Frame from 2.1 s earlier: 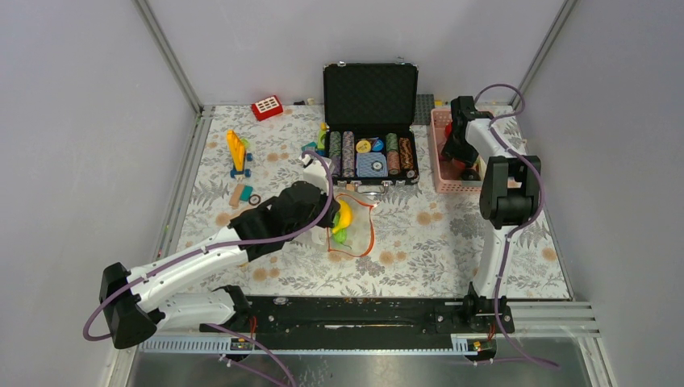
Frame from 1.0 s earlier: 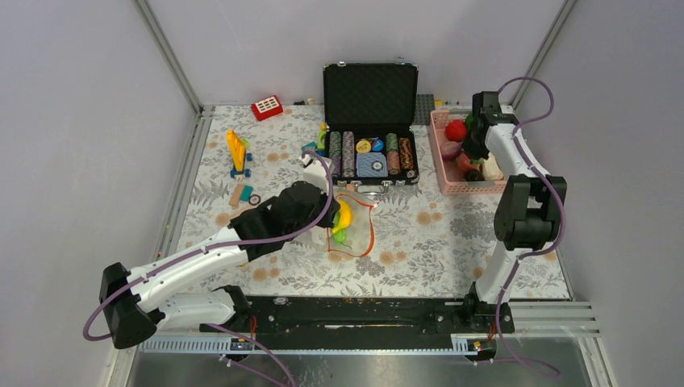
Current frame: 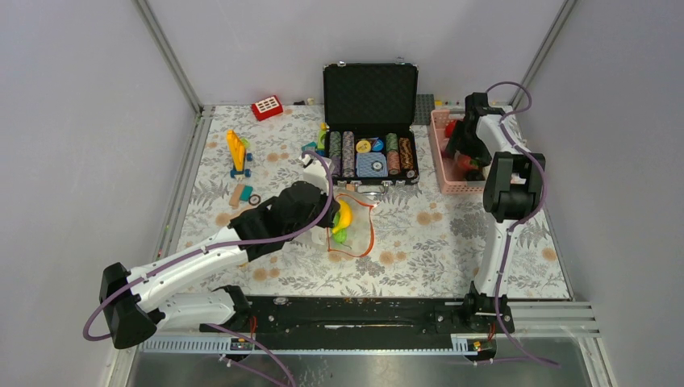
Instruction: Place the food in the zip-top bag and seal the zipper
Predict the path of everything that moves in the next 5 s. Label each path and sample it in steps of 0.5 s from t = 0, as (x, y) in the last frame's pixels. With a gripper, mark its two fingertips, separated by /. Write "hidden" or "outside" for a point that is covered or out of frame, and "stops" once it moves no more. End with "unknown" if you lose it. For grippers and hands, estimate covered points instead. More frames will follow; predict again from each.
pink peach: (466, 161) (466, 159) (465, 158) (468, 159) (440, 176) (401, 197) (367, 223) (354, 225) (348, 227) (352, 234) (352, 241)
right gripper: (449, 152)/(473, 163) (451, 152)/(476, 163) (454, 149)/(476, 163) (459, 150)/(478, 164) (433, 171)/(449, 176) (398, 197)/(411, 190) (364, 226)/(376, 211) (346, 226)/(360, 213) (341, 222)/(357, 227) (343, 222)/(363, 229) (363, 213)/(378, 226)

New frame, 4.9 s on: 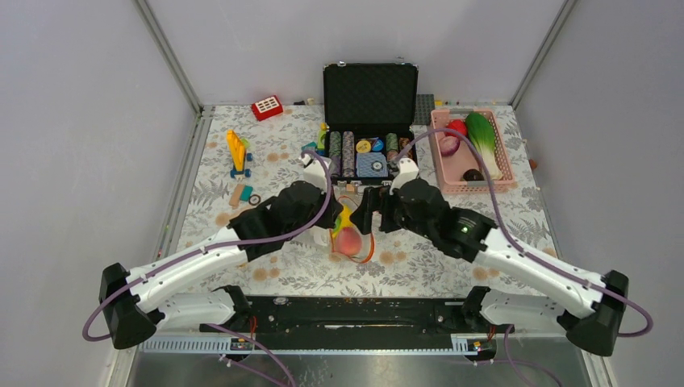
clear zip-top bag with red zipper: (342, 227) (361, 223) (356, 227) (349, 229) (336, 227) (334, 226) (338, 225) (341, 224) stops
pink peach: (348, 242) (370, 238) (357, 242) (349, 243) (338, 240) (336, 238) (340, 236) (346, 236) (349, 235) (351, 233) (357, 236)
purple onion: (449, 144) (449, 144) (449, 144) (449, 144) (448, 146) (448, 148) (457, 143) (457, 143) (409, 189) (366, 228) (357, 223)
yellow banana: (343, 219) (371, 217) (371, 222) (364, 224) (344, 217) (339, 214) (342, 216) (346, 218) (347, 218) (348, 217) hidden
light green toy vegetable: (338, 224) (366, 218) (361, 220) (356, 221) (335, 218) (329, 218) (333, 220) (338, 221) hidden hidden hidden
left gripper: (336, 219)/(339, 216) (352, 202)/(356, 198) (352, 207)/(355, 203) (344, 212)/(347, 207) (325, 212)/(329, 207) (323, 212)/(326, 207) (333, 212)/(336, 207) (343, 211)/(346, 207) (346, 210)/(349, 206) stops
right gripper: (352, 219)/(366, 233) (416, 184)/(434, 194) (437, 134)/(456, 147) (438, 127)/(461, 147) (437, 133)/(458, 156) (438, 136)/(457, 158) (450, 132)/(466, 154) (451, 134)/(465, 154) (402, 184)/(419, 197) (358, 226)/(377, 235) (349, 219)/(366, 229)

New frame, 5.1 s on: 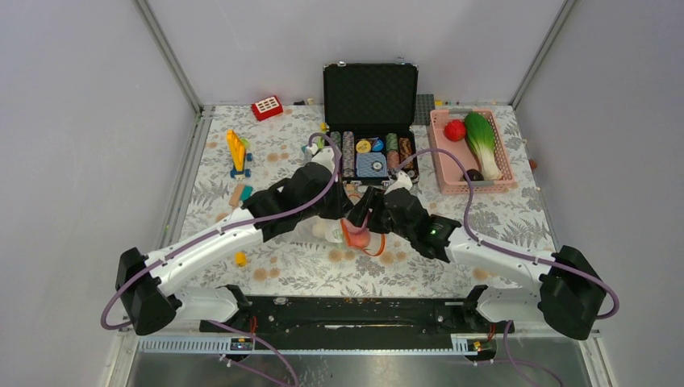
clear zip-top bag with red zipper: (344, 224) (345, 224) (344, 222) (338, 220) (335, 219) stops
pink peach: (358, 236) (363, 230) (359, 228) (351, 229) (347, 227) stops
light green toy vegetable: hidden (343, 235) (342, 228) (335, 223) (329, 221) (323, 219) (318, 215) stops
left gripper: (348, 210)/(352, 205) (344, 210)/(347, 205) (339, 206)/(342, 202) (335, 203)/(338, 199) (336, 203)/(339, 199) (339, 205)/(342, 201) stops
right gripper: (347, 218)/(364, 228) (346, 219)/(364, 226) (344, 216)/(367, 223) (392, 187)/(413, 194) (422, 151)/(443, 164) (438, 117)/(461, 139) (440, 117)/(458, 146) (444, 116)/(458, 145) (447, 118)/(457, 146) (449, 127)/(459, 154) (449, 127)/(462, 149)

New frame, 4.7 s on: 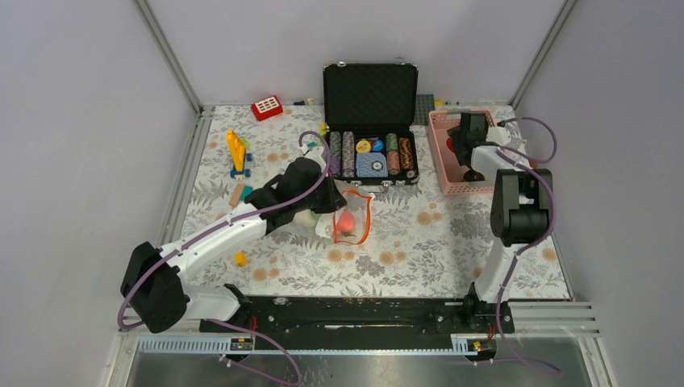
red tomato: (456, 142) (445, 138) (386, 190) (355, 221) (348, 222) (330, 224) (302, 230) stops
light green toy vegetable: (316, 215) (316, 215) hidden hidden hidden hidden hidden (337, 221) stops
right gripper: (450, 132)/(462, 159) (440, 132)/(454, 151) (380, 191)/(398, 204) (350, 223)/(367, 232) (343, 225)/(361, 232) (338, 227)/(359, 231) (337, 229)/(359, 233) (379, 195)/(396, 209) (434, 154)/(454, 160) (444, 147)/(466, 155) (447, 153)/(477, 167)

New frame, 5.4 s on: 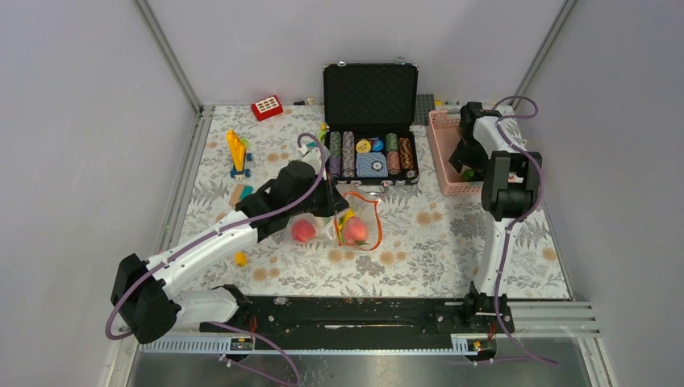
dark purple round fruit: (471, 173) (469, 173) (468, 171) (459, 161) (395, 207) (366, 224) (352, 221) (345, 222) (342, 225) (342, 226) (334, 223)
right gripper: (451, 163)/(477, 176) (452, 166)/(475, 179) (453, 164)/(473, 179) (448, 152)/(466, 168) (385, 202)/(402, 215) (355, 222)/(372, 233) (343, 221)/(360, 228) (337, 225)/(357, 230) (334, 228)/(356, 231) (332, 218)/(355, 226) (354, 201)/(364, 219)

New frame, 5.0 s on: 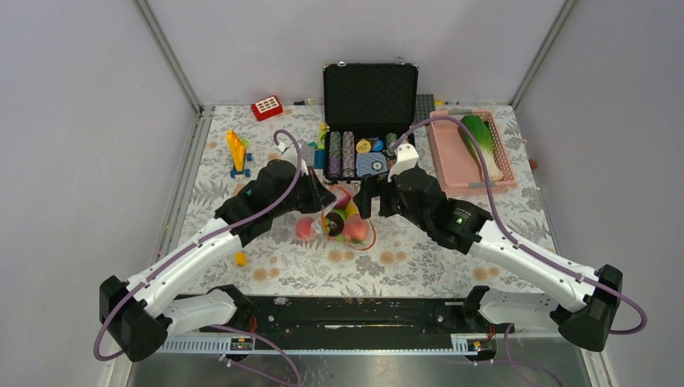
clear zip-top bag with red zipper: (337, 219) (336, 218) (337, 216) (340, 214) (343, 211) (345, 210) stops
pink peach: (356, 229) (354, 227) (349, 226) (341, 226) (334, 226) stops
red tomato: (307, 228) (305, 226) (309, 228) (316, 233) (323, 238) stops
light green toy vegetable: (341, 215) (339, 215) (341, 216) (346, 218) (350, 219) (352, 221) stops
right gripper: (356, 200)/(364, 218) (366, 215)/(371, 228) (378, 212)/(386, 221) (393, 197)/(406, 203) (408, 181)/(426, 185) (433, 137)/(454, 140) (451, 118)/(471, 118) (450, 108)/(471, 108) (454, 106)/(476, 111) (459, 108)/(481, 118) (464, 110)/(486, 124)

